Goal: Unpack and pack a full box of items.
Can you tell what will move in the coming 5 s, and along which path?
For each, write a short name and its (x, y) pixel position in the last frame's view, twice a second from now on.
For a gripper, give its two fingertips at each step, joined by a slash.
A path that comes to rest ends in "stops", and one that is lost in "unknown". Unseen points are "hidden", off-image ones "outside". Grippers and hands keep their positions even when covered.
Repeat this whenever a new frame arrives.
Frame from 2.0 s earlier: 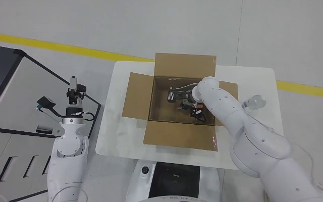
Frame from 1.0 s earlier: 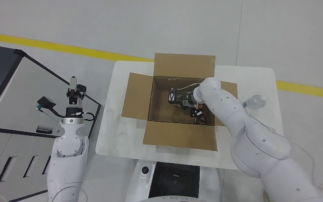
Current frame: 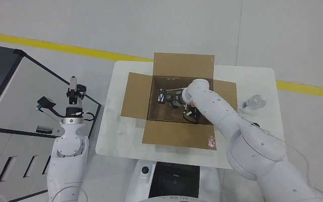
small round metal part: hidden hidden (176, 105) (178, 106) (178, 105) (176, 101) (173, 97) (170, 95) (174, 88) (181, 82) (224, 74)
robot's right gripper: (169, 104)/(169, 104) (171, 102)/(171, 101) (170, 108)/(173, 96) (173, 108)/(176, 99) (174, 105)/(175, 104) (172, 100)/(172, 98) (173, 95)/(173, 94) (174, 98)/(174, 96) (173, 86)/(172, 84) (184, 85)/(184, 82) (213, 72)/(214, 69)

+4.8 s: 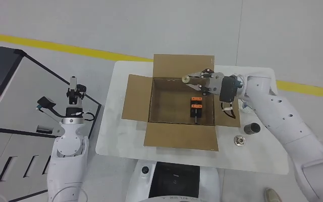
small round metal part: (186, 79) (262, 70) hidden hidden hidden (299, 126) (276, 127) (267, 130) (262, 132) (260, 133) (257, 134)
robot's right gripper: (186, 82)/(186, 79) (285, 77)/(288, 74) outside outside outside (288, 130)/(290, 129) (273, 131)/(275, 130) (262, 134)/(263, 134) (259, 133)/(261, 133) (262, 132)/(269, 130) (281, 112)/(289, 104)

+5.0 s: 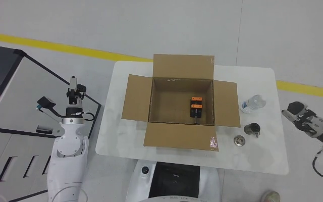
robot's right gripper: (281, 112)/(289, 104) (259, 125)/(269, 99) (223, 123)/(228, 85) (185, 112)/(186, 79) (185, 112)/(185, 79) (179, 112)/(180, 89) (190, 102)/(190, 102) (190, 103)/(190, 96) (190, 104)/(191, 93) (193, 103)/(193, 93) (193, 102)/(193, 100)

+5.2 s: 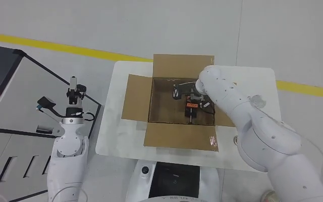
black and orange vise: (192, 108) (186, 101) (181, 94) (228, 96) (269, 109) (282, 126) (284, 143) (272, 152) (264, 150) (261, 147) (259, 144)
robot's right gripper: (188, 100)/(188, 99) (173, 87)/(173, 86) (179, 83)/(179, 82) (230, 78)/(230, 77) (285, 108)/(286, 107) (285, 113)/(285, 112) (296, 142)/(297, 142) (287, 147)/(287, 147) (270, 144)/(271, 143) (267, 141)/(268, 140) (263, 139)/(275, 137)

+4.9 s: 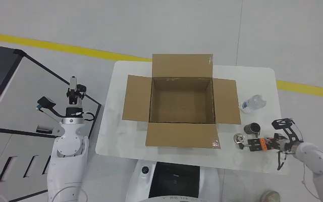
robot's right gripper: (262, 140)/(274, 138) (279, 129)/(291, 125) (281, 134)/(302, 119) (252, 122)/(275, 112) (249, 117)/(271, 106) stops

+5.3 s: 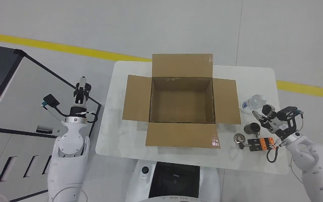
clear plastic water bottle: (253, 104) (253, 104) (253, 104) (253, 104) (252, 102) (247, 92) (237, 69) stops
robot's right gripper: (251, 112)/(264, 106) (256, 113)/(276, 105) (252, 111)/(279, 102) (243, 107)/(267, 99) (239, 105)/(261, 98) (246, 98)/(251, 96) (256, 100)/(257, 100) (249, 88)/(263, 82) (245, 72)/(268, 64) (238, 65)/(256, 58) (238, 61)/(253, 56)

